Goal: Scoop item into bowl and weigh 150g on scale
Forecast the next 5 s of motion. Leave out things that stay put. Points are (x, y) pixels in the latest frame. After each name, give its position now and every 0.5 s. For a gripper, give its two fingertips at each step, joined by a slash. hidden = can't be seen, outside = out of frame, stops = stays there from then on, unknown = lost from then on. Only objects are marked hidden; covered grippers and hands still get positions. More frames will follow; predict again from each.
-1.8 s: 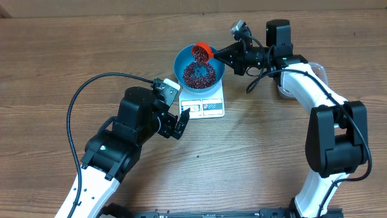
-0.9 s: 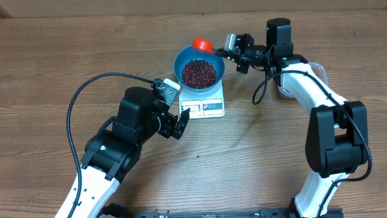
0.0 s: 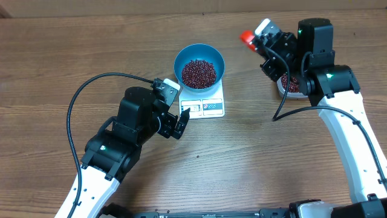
orange measuring scoop: (249, 39) (299, 55) (294, 65) (302, 85) hidden hidden hidden hidden hidden hidden (293, 80)
robot's right gripper: (262, 50)/(262, 50) (303, 67)/(303, 67) (298, 68)/(298, 68) (305, 78)/(305, 78) (315, 79)/(315, 79) (312, 84)/(312, 84) (304, 89)/(304, 89) (299, 91)/(299, 91) (300, 91)/(300, 91) (296, 90)/(296, 90) (291, 87)/(291, 87)

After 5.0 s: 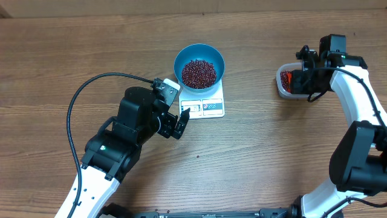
orange measuring scoop: (293, 80) (295, 81) (297, 82) (299, 83) (309, 81) (311, 81) (307, 81) (301, 82) (296, 82) stops
robot's right gripper: (291, 87)/(291, 87) (294, 85)/(294, 85) (302, 84)/(302, 84) (304, 89)/(304, 89) (316, 87)/(316, 87) (314, 84)/(314, 84) (307, 87)/(307, 87) (301, 88)/(301, 88) (296, 88)/(296, 88) stops

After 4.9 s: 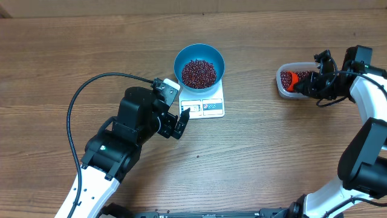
orange measuring scoop: (294, 82) (295, 82) (295, 81) (301, 79) (300, 75) (291, 68) (275, 63) (253, 62) (235, 55) (216, 58) (208, 56)
robot's right gripper: (295, 88)/(295, 88) (300, 89)/(300, 89) (296, 90)/(296, 90) (309, 88)/(309, 88) (307, 85)/(307, 85) (306, 79)/(306, 79) (280, 76)/(280, 76) (264, 74)/(264, 74) (248, 66)/(248, 66) (229, 67)/(229, 67) (219, 68)/(219, 68)

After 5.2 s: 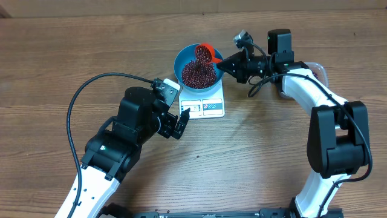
orange measuring scoop: (206, 54) (206, 53) (208, 53) (210, 54) (213, 55) (247, 57) (306, 54) (304, 68) hidden hidden hidden
robot's right gripper: (219, 65)/(219, 65) (220, 63)/(220, 63) (222, 56)/(222, 56) (222, 61)/(222, 61) (230, 66)/(230, 66) (262, 68)/(262, 68) (309, 71)/(309, 71) (299, 81)/(301, 81) (299, 79)/(301, 79) (304, 78)/(304, 78) (308, 76)/(308, 76)

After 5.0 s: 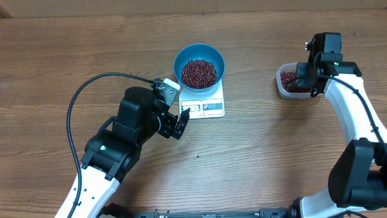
orange measuring scoop: hidden hidden hidden hidden (298, 82) (295, 82) (294, 82) (300, 79) (302, 73) (290, 69) (263, 63)
robot's right gripper: (309, 77)/(309, 77) (309, 82)/(309, 82) (303, 85)/(303, 85) (293, 85)/(293, 85) (299, 86)/(299, 86) (298, 85)/(298, 85) (297, 85)/(297, 85) (307, 82)/(307, 82) (313, 79)/(313, 79) (303, 75)/(303, 75) (273, 69)/(273, 69)

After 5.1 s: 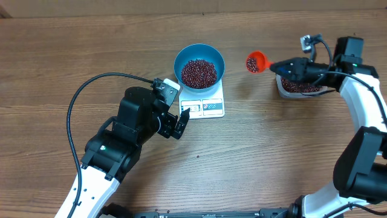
orange measuring scoop: (259, 62) (229, 58) (211, 60) (208, 58) (208, 54) (212, 46) (252, 46) (305, 58) (305, 69) (302, 76) (303, 79)
robot's right gripper: (270, 67)/(270, 67) (243, 62)/(243, 62) (222, 64)/(222, 64) (221, 64)/(221, 64) (221, 59)/(221, 59) (223, 55)/(223, 55) (261, 56)/(261, 56) (308, 65)/(308, 65) (309, 74)/(309, 74) (307, 80)/(307, 80) (309, 83)/(309, 83)

